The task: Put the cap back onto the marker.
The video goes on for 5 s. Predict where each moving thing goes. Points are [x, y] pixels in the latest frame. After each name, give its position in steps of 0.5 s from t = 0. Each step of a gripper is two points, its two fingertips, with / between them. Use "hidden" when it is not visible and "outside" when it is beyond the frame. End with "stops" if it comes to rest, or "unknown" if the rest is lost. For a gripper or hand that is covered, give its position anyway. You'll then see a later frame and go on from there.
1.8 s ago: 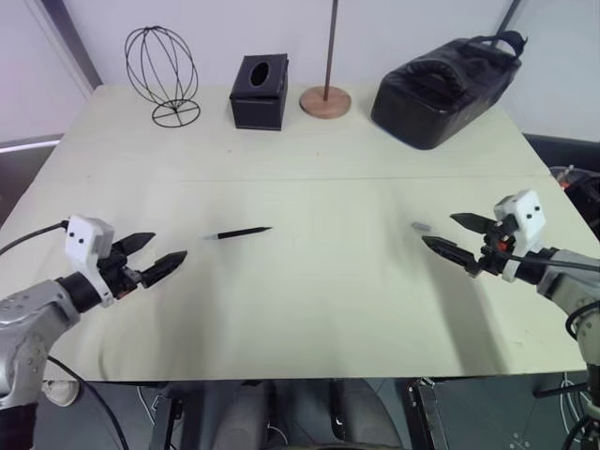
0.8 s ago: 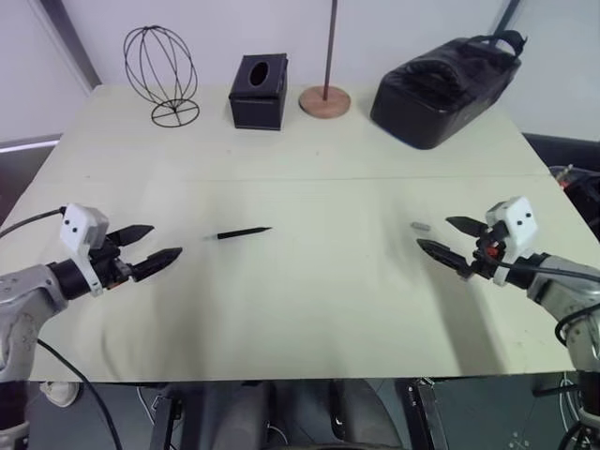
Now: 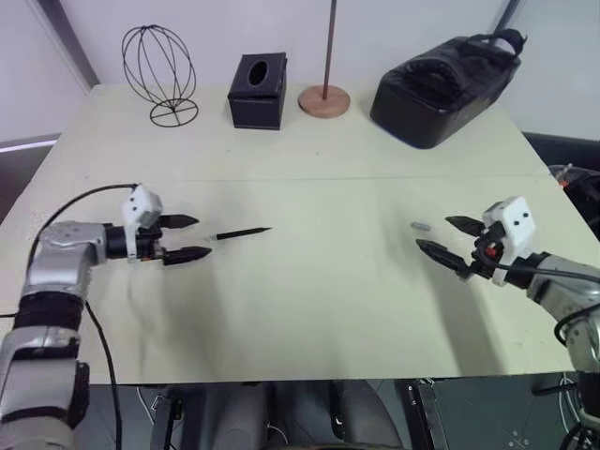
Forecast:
black marker: [238, 233] [238, 233] [238, 233] [237, 235] [240, 240] [235, 249] [234, 248] [243, 248] [242, 246] [241, 243] [253, 231]
translucent grey marker cap: [421, 226] [421, 226] [420, 226] [418, 225] [413, 222] [415, 223] [415, 223] [412, 222] [410, 222] [409, 221] [385, 221]
left gripper: [200, 220]/[212, 249] [239, 217]/[248, 247] [245, 226]/[249, 240] [248, 232]/[249, 237] [252, 236]/[253, 242] [250, 245]/[250, 252] [249, 243]/[249, 250] [260, 242]/[260, 249] [259, 240]/[259, 247] [257, 238]/[258, 245] [267, 227]/[268, 234]
right gripper: [444, 217]/[415, 240] [459, 229]/[427, 251] [462, 231]/[429, 252] [460, 228]/[428, 249] [439, 216]/[414, 239] [418, 209]/[397, 231] [423, 215]/[402, 236] [418, 219]/[409, 231] [415, 219]/[407, 228] [411, 219]/[406, 226] [383, 218]/[379, 225]

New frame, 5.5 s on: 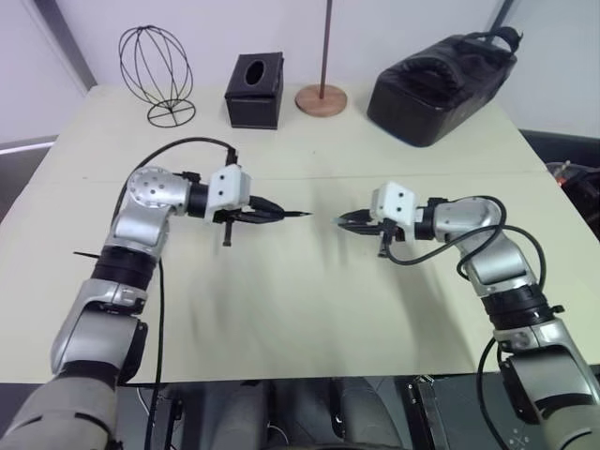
black marker: [272, 214] [277, 219] [280, 219] [281, 218] [281, 218] [285, 219] [281, 216] [276, 213] [277, 215] [280, 217] [240, 209]
translucent grey marker cap: [344, 221] [337, 220] [332, 222] [333, 223] [332, 222] [328, 222] [320, 218] [312, 214] [313, 217] [315, 219] [270, 199]
left gripper: [285, 211]/[285, 217] [290, 216]/[290, 222] [294, 216]/[293, 223] [295, 215]/[294, 222] [295, 215]/[294, 222] [298, 216]/[298, 223] [295, 214]/[295, 220] [289, 210]/[289, 216] [290, 212]/[290, 219] [293, 214]/[293, 220] [252, 203]/[254, 208]
right gripper: [339, 217]/[337, 224] [334, 215]/[332, 223] [331, 218]/[330, 226] [331, 219]/[330, 227] [331, 218]/[330, 226] [327, 217]/[326, 226] [319, 214]/[318, 222] [311, 210]/[309, 218] [312, 212]/[311, 221] [316, 210]/[316, 241] [347, 184]/[335, 225]

